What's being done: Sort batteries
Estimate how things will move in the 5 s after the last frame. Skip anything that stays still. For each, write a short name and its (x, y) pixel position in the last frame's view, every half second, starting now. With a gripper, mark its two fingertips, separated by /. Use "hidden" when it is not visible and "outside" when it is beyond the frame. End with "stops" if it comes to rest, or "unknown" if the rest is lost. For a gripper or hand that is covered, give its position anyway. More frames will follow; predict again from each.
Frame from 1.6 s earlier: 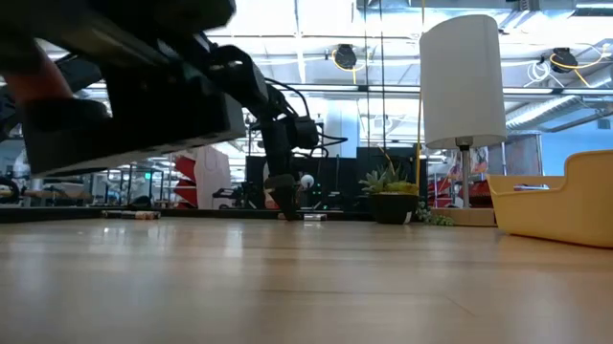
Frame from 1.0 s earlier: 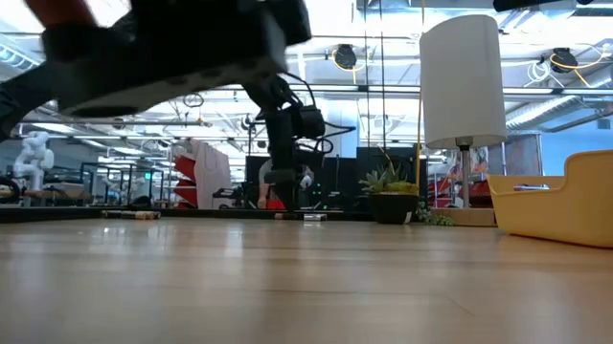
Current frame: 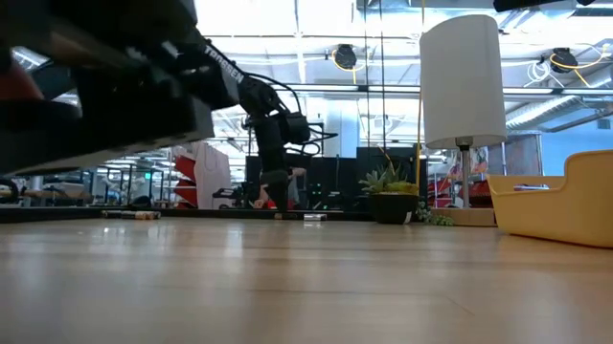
black and copper battery: (286, 217) (284, 217) (283, 217) (283, 217) (283, 217) (281, 217) (272, 217) (271, 217) (271, 217) (276, 209) (281, 200)
robot's left gripper: (285, 212)/(283, 215) (283, 218)/(280, 220) (286, 218)/(284, 221) (293, 205)/(289, 210) (285, 211)/(283, 215) (283, 216)/(281, 220) (281, 221)/(279, 224) (294, 197)/(295, 200) (269, 208)/(275, 207) (266, 223)/(270, 224) (274, 219)/(274, 219)
robot's right gripper: outside/(495, 8) outside/(495, 8) outside/(495, 9) (490, 25)/(489, 33) (486, 42)/(486, 48) outside outside outside outside outside outside

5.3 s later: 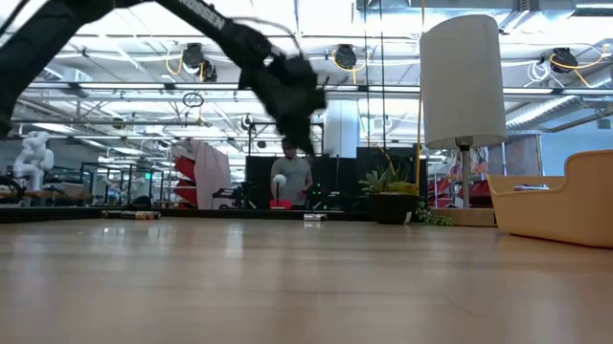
black and copper battery: (308, 150) (472, 108) (548, 155) hidden hidden hidden hidden hidden hidden hidden hidden
robot's left gripper: (320, 161)/(320, 160) (475, 114)/(476, 111) (566, 155)/(570, 152) (553, 157)/(569, 141) (349, 198)/(342, 193) (231, 190)/(223, 187) (161, 181)/(162, 184) (154, 205)/(152, 209) (154, 207)/(154, 211) (153, 217)/(154, 221) (154, 220)/(155, 223)
robot's right gripper: outside outside outside outside outside outside outside/(461, 3) (430, 1)/(439, 7) (423, 18)/(430, 23) stops

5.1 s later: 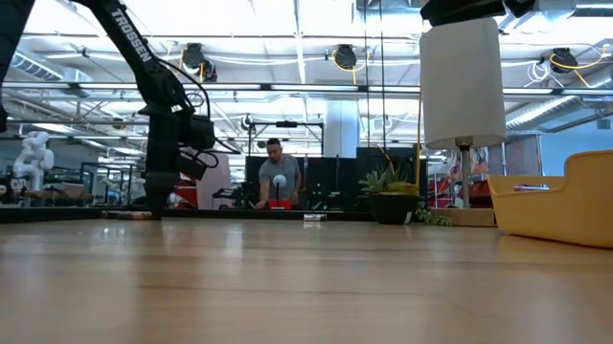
silver battery: (147, 215) (175, 214) (248, 176) (384, 127) (514, 92) hidden hidden hidden hidden hidden hidden
black and copper battery: (131, 216) (119, 217) (108, 217) (99, 217) (90, 218) (75, 219) (61, 220) (57, 220) stops
black and copper battery: (137, 216) (128, 216) (119, 217) (113, 217) (109, 217) stops
robot's left gripper: (155, 220)/(156, 223) (174, 218)/(173, 219) (252, 189)/(252, 190) (365, 96)/(364, 92) (609, 43)/outside outside outside outside (499, 173)/(504, 182) (232, 137)/(218, 143) (116, 158)/(104, 164)
robot's right gripper: (422, 17)/(429, 23) (421, 15)/(428, 22) (418, 18)/(427, 24) (417, 20)/(425, 26) outside outside outside outside outside outside outside

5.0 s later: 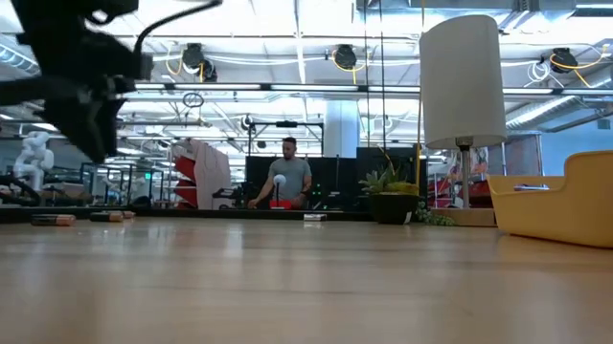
black and copper battery: (54, 220) (51, 220) (48, 220) (45, 221) (103, 210) (376, 76) (567, 121) (556, 127) (531, 150) hidden hidden
robot's left gripper: (116, 158)/(104, 164) (81, 191)/(70, 196) (67, 211)/(57, 219) (48, 230)/(42, 233) (108, 213)/(105, 215) (380, 74)/(382, 69) (565, 103)/(572, 98) (547, 134)/(552, 131) (534, 141)/(551, 134) (499, 146)/(511, 140) (335, 189)/(334, 191)
robot's right gripper: outside outside outside outside outside outside outside outside outside (417, 0)/(429, 1) outside

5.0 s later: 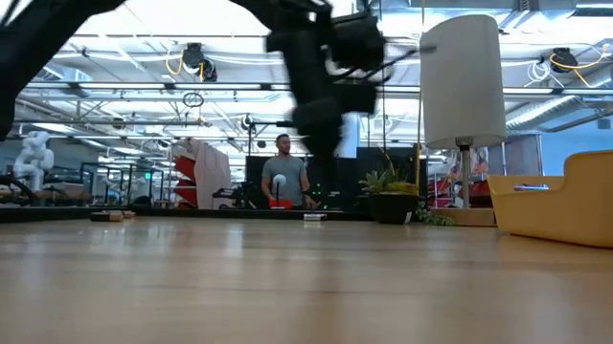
black and copper battery: (106, 217) (106, 217) (106, 217) (106, 217) (109, 216) (165, 192) (335, 118) (495, 138) (562, 166) hidden hidden
robot's left gripper: (335, 189)/(334, 191) (164, 172)/(154, 175) (103, 202)/(92, 206) (110, 217)/(101, 222) (100, 225)/(97, 226) (142, 203)/(140, 204) (337, 122)/(336, 120) (504, 130)/(507, 127) (574, 157)/(582, 153) (549, 160)/(571, 147) (394, 191)/(394, 191)
robot's right gripper: outside (441, 3)/(450, 9) (442, 9)/(450, 19) (441, 11)/(448, 21) (442, 13)/(449, 25) (440, 9)/(447, 22) (440, 10)/(447, 22) (433, 11)/(441, 22) (432, 12)/(441, 23) stops

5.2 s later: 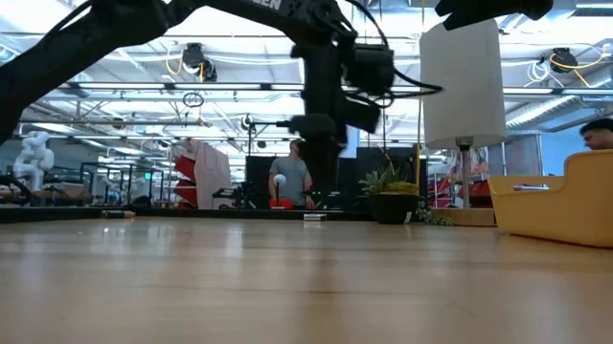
silver battery: (315, 218) (315, 218) (315, 218) (315, 218) (315, 218) (315, 218) (316, 218) (319, 219) (320, 219) (313, 209) (355, 129)
robot's left gripper: (326, 190)/(320, 191) (304, 172)/(301, 173) (309, 203)/(306, 205) (313, 211)/(311, 214) (307, 219)/(307, 221) (302, 220)/(306, 220) (307, 220)/(308, 220) (305, 223)/(304, 224) (309, 222)/(309, 223) (304, 212)/(303, 212) (345, 137)/(343, 133)
robot's right gripper: (438, 13)/(445, 26) (446, 36)/(453, 49) (437, 63)/(444, 71) (411, 64)/(421, 71) (406, 67)/(417, 73) (400, 72)/(412, 77) (391, 64)/(400, 71) (391, 64)/(400, 71) (391, 64)/(400, 71) (390, 52)/(398, 62) outside

